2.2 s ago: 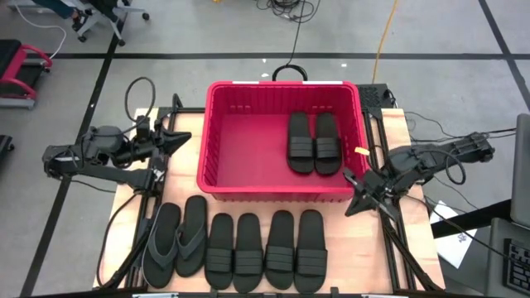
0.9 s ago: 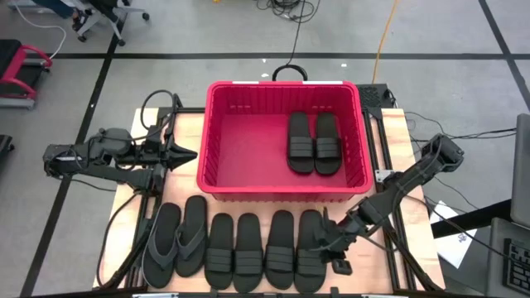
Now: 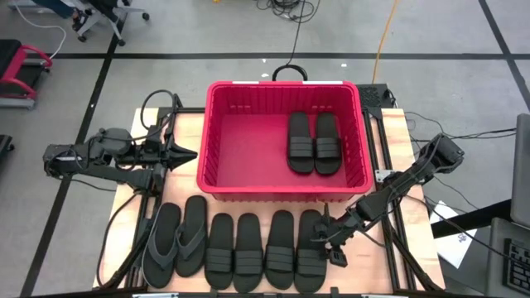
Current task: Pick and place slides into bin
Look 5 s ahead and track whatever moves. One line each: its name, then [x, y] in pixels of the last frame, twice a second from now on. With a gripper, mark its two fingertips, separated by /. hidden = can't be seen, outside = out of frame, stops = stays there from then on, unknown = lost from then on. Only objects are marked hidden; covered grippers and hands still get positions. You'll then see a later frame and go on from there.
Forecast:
black slide sandal: [311, 252] [311, 252] [312, 257] [316, 265] [320, 242] [323, 182] [316, 142] [293, 132] [270, 121] [274, 137] [272, 142]
robot's left gripper: [198, 155]/[198, 157] [198, 155]/[198, 157] [198, 155]/[198, 157] [198, 157]/[198, 158] [198, 157]/[198, 159] [198, 147]/[198, 149] [197, 139]/[197, 141] stops
robot's right gripper: [320, 260]/[318, 248] [316, 266]/[314, 257] [314, 266]/[313, 266] [324, 285]/[324, 284] [331, 268]/[331, 268] [340, 189]/[340, 189] [318, 148]/[318, 148] [275, 127]/[275, 127] [274, 129]/[274, 129] [276, 142]/[276, 142] [271, 145]/[271, 145]

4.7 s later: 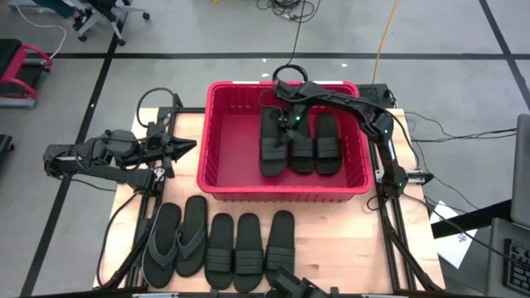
robot's right gripper: [275, 146]/[275, 146] [272, 145]/[272, 144] [273, 145]/[273, 144] [273, 144]/[273, 142] [274, 138]/[273, 133] [272, 136]/[271, 132] [272, 138]/[270, 132] [274, 146]/[273, 140] [273, 148]/[272, 147] stops

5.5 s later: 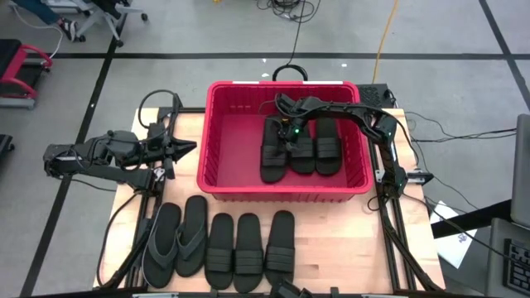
robot's left gripper: [198, 144]/[198, 146] [198, 144]/[198, 146] [198, 144]/[198, 146] [198, 144]/[198, 146] [198, 144]/[198, 146] [198, 144]/[198, 146] [198, 146]/[198, 148] [184, 144]/[184, 146] [182, 153]/[181, 155] [199, 149]/[199, 151] [215, 171]/[214, 173]
robot's right gripper: [275, 155]/[275, 155] [273, 153]/[273, 153] [273, 152]/[273, 152] [274, 150]/[274, 150] [273, 146]/[272, 141] [269, 133]/[269, 128] [273, 120]/[273, 120] [302, 140]/[302, 140] [314, 178]/[314, 178] [338, 201]/[338, 201] [332, 233]/[332, 233]

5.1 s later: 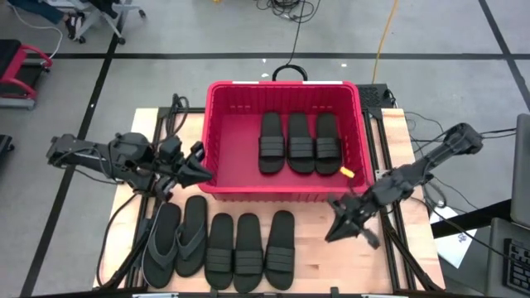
black slide sandal: [280, 250] [280, 250] [280, 250] [280, 250] [282, 250] [285, 249] [287, 182] [307, 125] [290, 119] [280, 118] [276, 117]
robot's left gripper: [212, 178]/[210, 179] [206, 191]/[205, 193] [206, 193]/[204, 195] [206, 194]/[204, 195] [204, 196]/[202, 198] [202, 200]/[199, 201] [214, 158]/[213, 159] [226, 119]/[226, 120] [237, 112]/[237, 114] [250, 106]/[248, 118] [263, 121]/[257, 140]
robot's right gripper: [328, 241]/[327, 240] [307, 264]/[305, 258] [291, 256]/[291, 245] [290, 262]/[288, 252] [286, 259]/[285, 257] [292, 259]/[292, 259] [291, 200]/[291, 200] [316, 129]/[316, 129] [296, 135]/[296, 135] [282, 128]/[282, 127] [283, 131]/[283, 130]

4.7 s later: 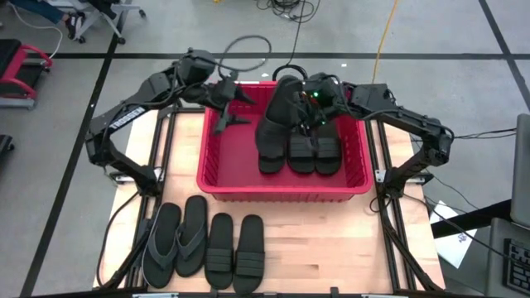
black slide sandal: [278, 117] [275, 118] [266, 119] [266, 121] [262, 118] [251, 117] [245, 130] [241, 141] [242, 144] [240, 144] [238, 141]
robot's left gripper: [256, 106]/[252, 124] [264, 120]/[258, 139] [261, 122]/[254, 139] [260, 130]/[257, 135] [258, 133]/[258, 133] [249, 126]/[249, 126] [245, 142]/[245, 142] [242, 145]/[242, 145] [243, 148]/[243, 148] [241, 145]/[241, 146] [239, 139]/[239, 144]
robot's right gripper: [284, 133]/[284, 132] [279, 133]/[279, 133] [269, 135]/[269, 135] [269, 134]/[269, 133] [273, 133]/[273, 127] [290, 120]/[292, 112] [297, 137]/[297, 137] [301, 140]/[301, 140] [315, 128]/[315, 128] [314, 131]/[314, 131] [314, 132]/[314, 132]

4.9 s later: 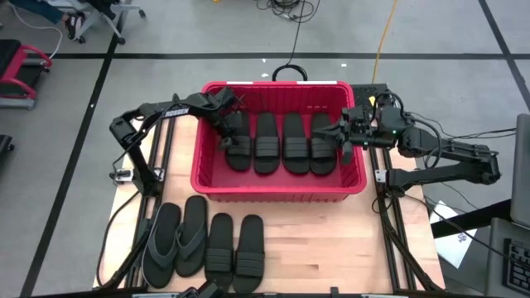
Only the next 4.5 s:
robot's left gripper: [240, 140]/[239, 144] [238, 139]/[238, 145] [237, 136]/[235, 147] [234, 128]/[232, 139] [209, 159]/[209, 159] [212, 216]/[212, 216] [217, 245]/[216, 245] [246, 247]/[244, 250] [248, 254]/[243, 264] [246, 247]/[242, 258]
robot's right gripper: [314, 132]/[314, 132] [314, 134]/[314, 134] [314, 134]/[314, 134] [313, 140]/[313, 140] [315, 156]/[315, 156] [302, 177]/[302, 177] [291, 192]/[291, 192] [304, 208]/[304, 208] [326, 228]/[326, 228] [323, 227]/[323, 227]

